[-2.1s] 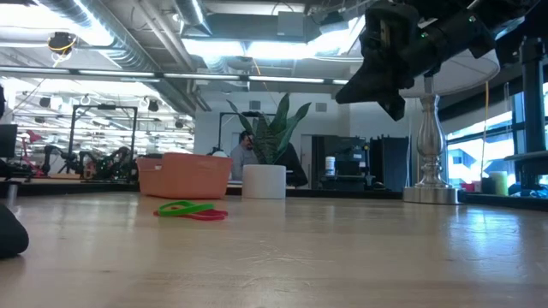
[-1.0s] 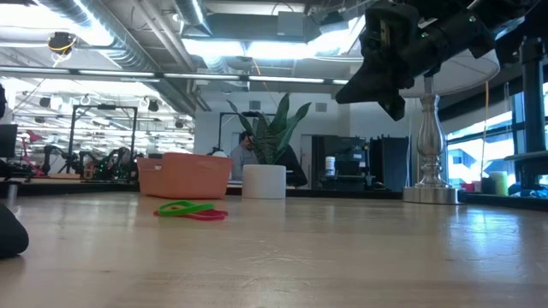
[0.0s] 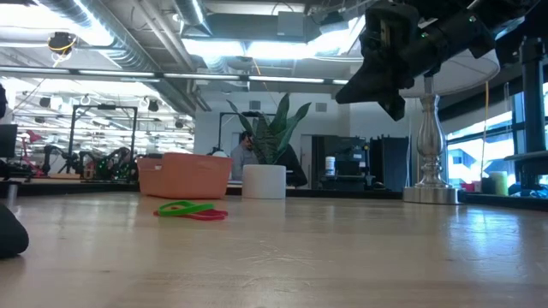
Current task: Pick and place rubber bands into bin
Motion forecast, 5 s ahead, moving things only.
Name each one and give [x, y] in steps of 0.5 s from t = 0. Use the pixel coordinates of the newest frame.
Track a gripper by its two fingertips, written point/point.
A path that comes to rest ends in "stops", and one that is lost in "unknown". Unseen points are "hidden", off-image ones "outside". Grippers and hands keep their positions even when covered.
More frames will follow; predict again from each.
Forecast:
robot's left gripper: outside outside outside [302, 14]/[302, 14] [271, 48]/[271, 48] [230, 66]/[230, 66] [73, 121]/[72, 120] outside [16, 156]/[16, 156] [69, 124]/[62, 120] [28, 148]/outside

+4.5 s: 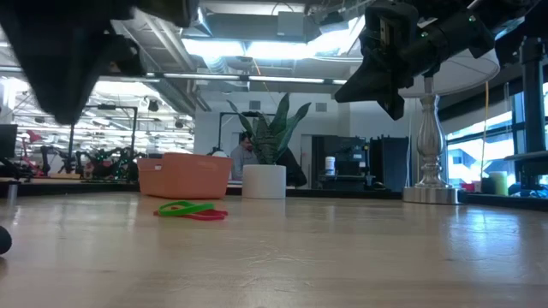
black rubber band: [3, 240] [3, 240] [18, 197] [107, 124] [193, 91] [189, 127] hidden hidden hidden hidden hidden
robot's left gripper: [69, 124]/[62, 120] [28, 148]/outside outside [107, 117]/[107, 116] [193, 93]/[193, 93] [190, 139]/[190, 139] [174, 175]/[175, 175] [176, 162]/[183, 164] [182, 133]/[196, 131] [198, 103]/[213, 98] [220, 83]/[235, 74]
robot's right gripper: [334, 98]/[335, 100] [334, 98]/[335, 100] [334, 98]/[335, 100] [334, 97]/[334, 99] [331, 93]/[332, 95] [330, 92]/[332, 98] [329, 94]/[332, 100] [329, 94]/[332, 100] [329, 95]/[332, 100] [336, 106]/[339, 111] [338, 109]/[340, 113]

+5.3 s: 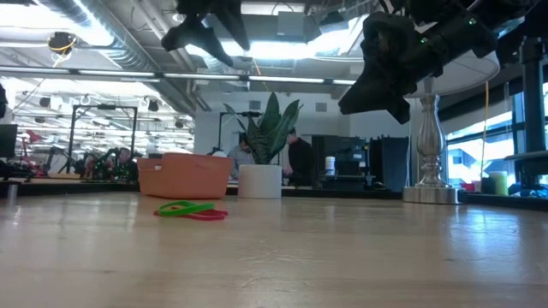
green rubber band: [185, 208] [185, 208] [185, 208] [185, 208] [185, 208] [189, 206] [198, 202] [207, 198] [205, 209] stops
robot's left gripper: [232, 66]/[247, 53] [235, 61]/[247, 50] [200, 75]/[200, 75] [137, 96]/[137, 96] [127, 105]/[127, 105] stops
robot's right gripper: [338, 107]/[340, 112] [337, 103]/[339, 109] [308, 44]/[308, 45] [260, 83]/[260, 84] [260, 111]/[261, 112] [210, 166]/[217, 168] [204, 200]/[213, 200] [210, 214]/[211, 214] [203, 187]/[204, 187] [212, 199]/[218, 198] [208, 212]/[216, 212]

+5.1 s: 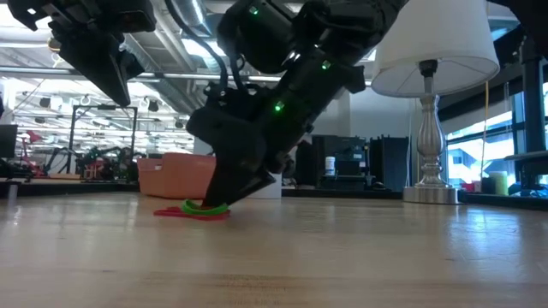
green rubber band: [204, 208] [202, 193] hidden hidden hidden hidden hidden hidden hidden hidden hidden
robot's left gripper: [126, 106]/[126, 105] [117, 112]/[117, 112] [128, 93]/[128, 93] [138, 96]/[138, 95] [141, 99]/[141, 98] [140, 98]/[140, 98] [138, 98]/[138, 97] [137, 119]/[136, 119] [194, 106]/[194, 106] [221, 103]/[221, 103] [231, 110]/[231, 108]
robot's right gripper: [207, 224]/[215, 222] [205, 188]/[205, 188] [198, 100]/[198, 100] [189, 99]/[189, 99] [186, 120]/[191, 121] [191, 132]/[197, 132] [241, 119]/[242, 119] [318, 109]/[318, 110] [404, 99]/[404, 99] [434, 61]/[433, 61] [446, 37]/[446, 37]

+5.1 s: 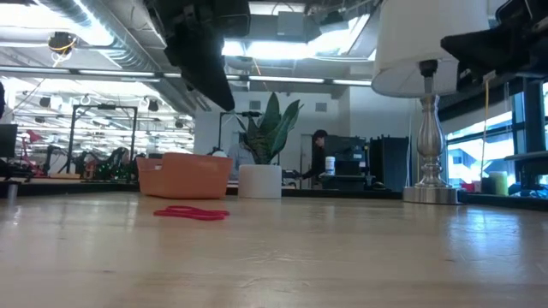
red rubber band: [193, 213] [193, 213] [192, 205] [190, 167] [187, 128] [186, 105] hidden hidden hidden hidden hidden
robot's left gripper: [231, 110]/[232, 108] [231, 110]/[231, 108] [225, 148]/[223, 145] [188, 224]/[185, 226] [203, 90]/[203, 90] [188, 132]/[188, 132] [186, 163]/[187, 164] [199, 117]/[202, 116] [216, 72]/[216, 72] [183, 73]/[183, 73] [149, 54]/[149, 54]
robot's right gripper: [444, 41]/[444, 41] [435, 75]/[434, 76] stops

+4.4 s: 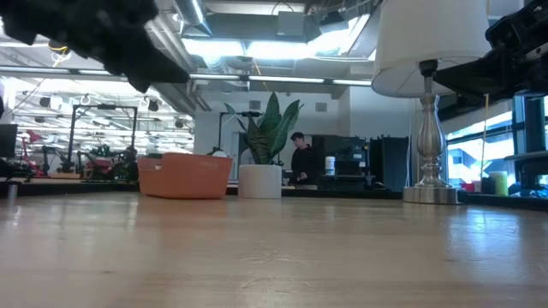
robot's left gripper: [191, 79]/[191, 79] [156, 57]/[156, 57] [142, 61]/[142, 61] [143, 71]/[143, 71] stops

